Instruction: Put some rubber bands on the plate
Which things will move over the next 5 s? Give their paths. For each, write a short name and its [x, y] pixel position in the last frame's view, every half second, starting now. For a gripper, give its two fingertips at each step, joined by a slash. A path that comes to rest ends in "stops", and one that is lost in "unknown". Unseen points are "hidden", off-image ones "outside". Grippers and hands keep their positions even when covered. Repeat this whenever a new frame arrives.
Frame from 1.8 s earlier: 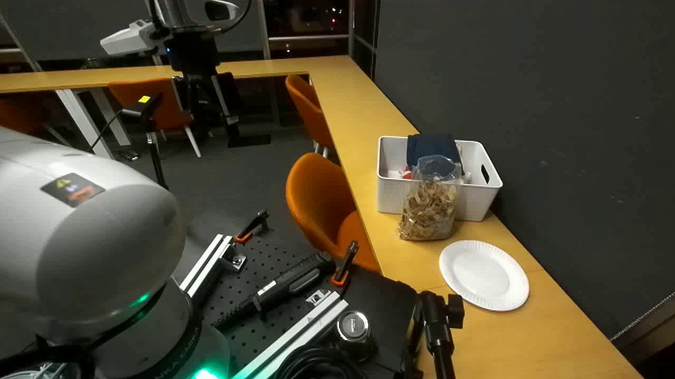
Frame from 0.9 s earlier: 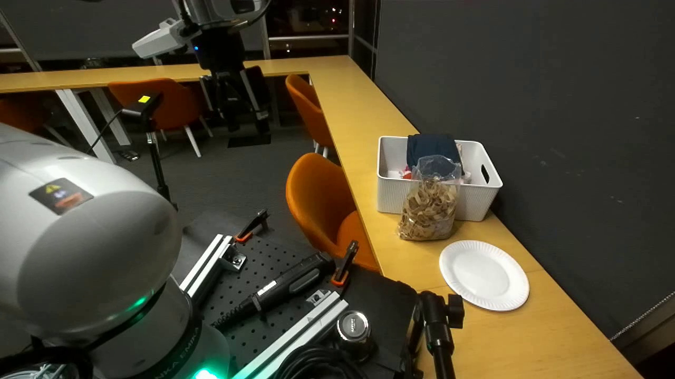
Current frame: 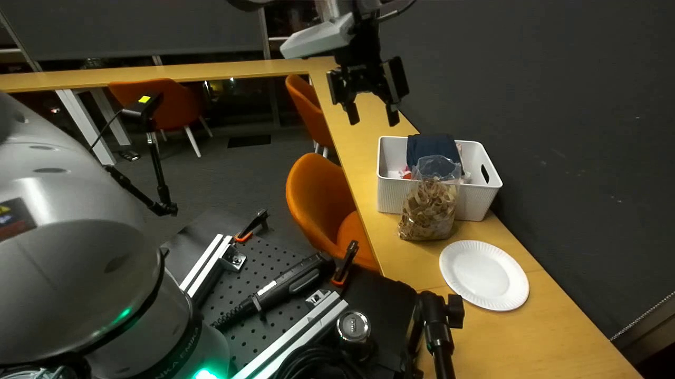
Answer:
gripper: [394, 123]/[357, 123] [444, 125]/[405, 119] [454, 160]/[418, 150] [465, 168]/[430, 160] [462, 168]/[428, 160] [465, 166]/[431, 160] [460, 167]/[438, 164] [438, 165]/[435, 165] [436, 178]/[436, 178] [443, 187]/[430, 186] [447, 198]/[422, 195]

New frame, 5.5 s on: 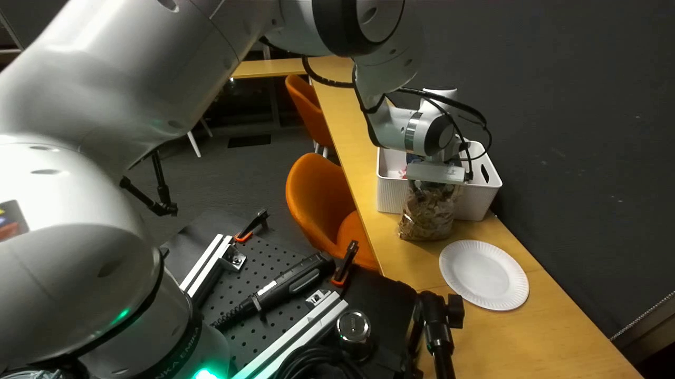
bunch of tan rubber bands: [431, 202] [435, 197] [439, 191] [445, 180] [455, 160] [478, 156] [497, 192] [492, 235] [483, 260] [488, 270] [489, 276]
gripper: [444, 206]/[422, 203] [438, 206]/[433, 206] [442, 199]/[438, 198] [451, 181]/[446, 180] [458, 156]/[453, 155] [488, 149]/[482, 148] [514, 191]/[507, 190] [496, 243]/[490, 241] [488, 258]/[483, 256] [495, 268]/[489, 266] [510, 274]/[485, 265]

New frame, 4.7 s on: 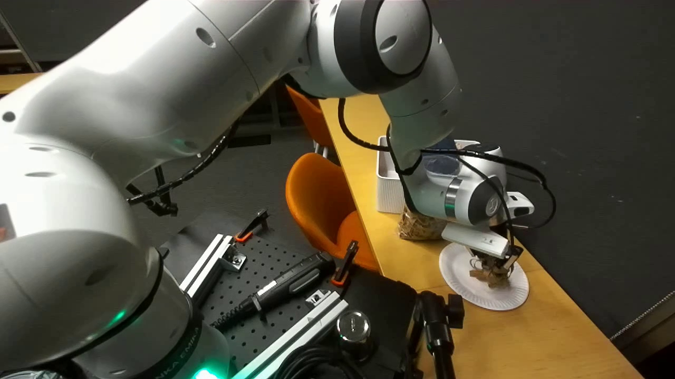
gripper: [501, 272]/[488, 268] [513, 272]/[483, 261] [512, 253]/[478, 241] [516, 187]/[480, 179] [474, 146]/[449, 142] [443, 153]/[438, 152] [445, 173]/[444, 173] [441, 192]/[441, 191] [440, 197]/[433, 196] [444, 205]/[425, 200] [441, 211]/[423, 207]

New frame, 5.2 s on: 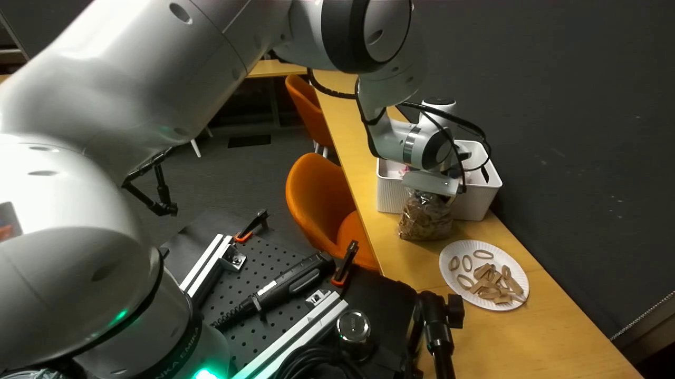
bunch of tan rubber bands: [428, 212] [429, 212] [436, 200] [444, 185] [451, 164] [465, 153] [501, 194] [503, 245] [491, 262] [486, 271] [487, 271]
gripper: [440, 211]/[425, 208] [436, 208]/[434, 207] [447, 198]/[444, 198] [452, 181]/[450, 180] [460, 158]/[457, 158] [475, 147]/[472, 146] [519, 189]/[515, 188] [518, 242]/[515, 241] [503, 253]/[500, 252] [510, 254]/[493, 249] [528, 240]/[494, 233]

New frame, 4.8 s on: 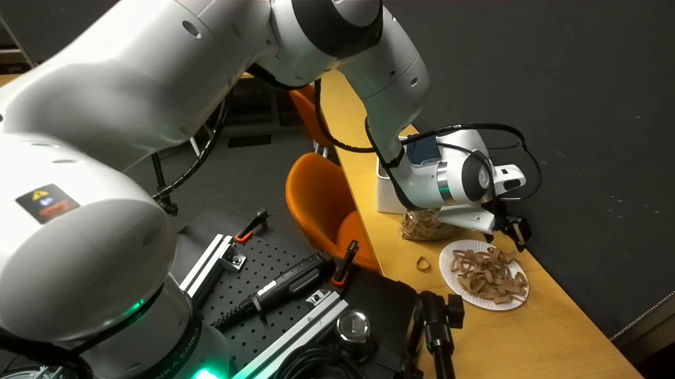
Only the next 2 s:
gripper: [521, 248]/[493, 240] [532, 227]/[498, 220] [535, 190]/[498, 185] [521, 145]/[484, 141] [502, 127]/[466, 123]

